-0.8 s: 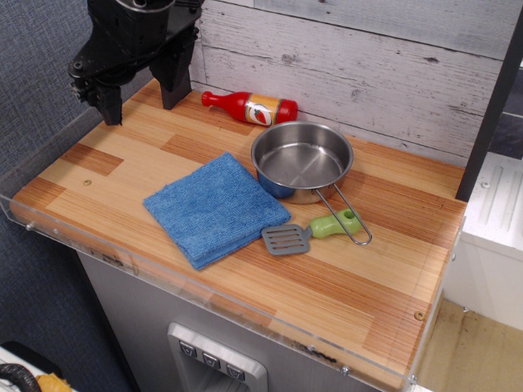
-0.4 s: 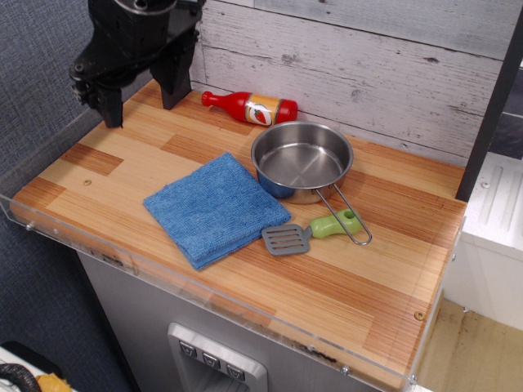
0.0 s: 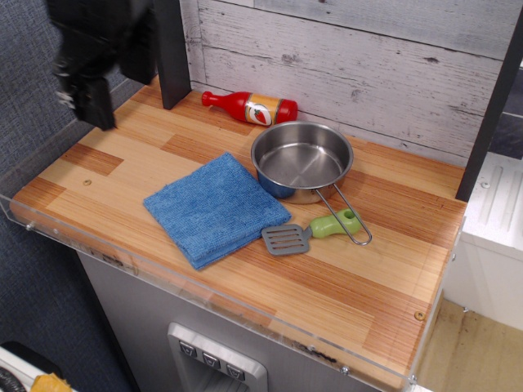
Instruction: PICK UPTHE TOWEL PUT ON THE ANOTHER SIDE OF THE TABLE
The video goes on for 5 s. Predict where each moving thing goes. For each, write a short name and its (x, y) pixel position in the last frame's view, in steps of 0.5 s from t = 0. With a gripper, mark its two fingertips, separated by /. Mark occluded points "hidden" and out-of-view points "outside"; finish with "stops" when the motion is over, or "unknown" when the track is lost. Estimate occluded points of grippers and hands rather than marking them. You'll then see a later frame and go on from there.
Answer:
blue folded towel: (217, 210) (217, 210) (217, 210) (217, 210) (217, 210) (217, 210) (217, 211) (223, 213) (252, 224) (300, 247) (347, 271)
steel pan with wire handle: (304, 165) (304, 165) (304, 165) (304, 165) (304, 165) (304, 165) (304, 165) (307, 165) (321, 163) (329, 163) (337, 163)
green-handled gray spatula: (311, 233) (311, 233) (311, 233) (311, 233) (311, 233) (311, 233) (311, 233) (315, 234) (343, 238) (376, 248) (409, 258)
black robot gripper: (107, 128)/(145, 83) (110, 147)/(133, 101) (112, 167)/(121, 118) (158, 205)/(165, 157) (180, 238)/(188, 193) (169, 245)/(178, 201) (168, 251)/(177, 207) (177, 254)/(186, 211) (206, 264)/(218, 220) (248, 286)/(267, 240) (291, 309)/(315, 261)

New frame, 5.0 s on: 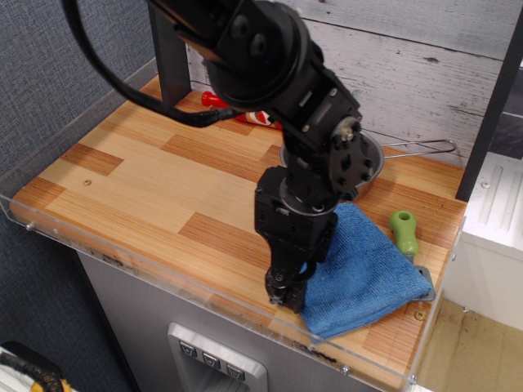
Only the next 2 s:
black robot gripper: (291, 309)/(315, 261) (288, 307)/(315, 257) (259, 260)/(289, 209) (213, 194)/(247, 140) (186, 162)/(217, 106)

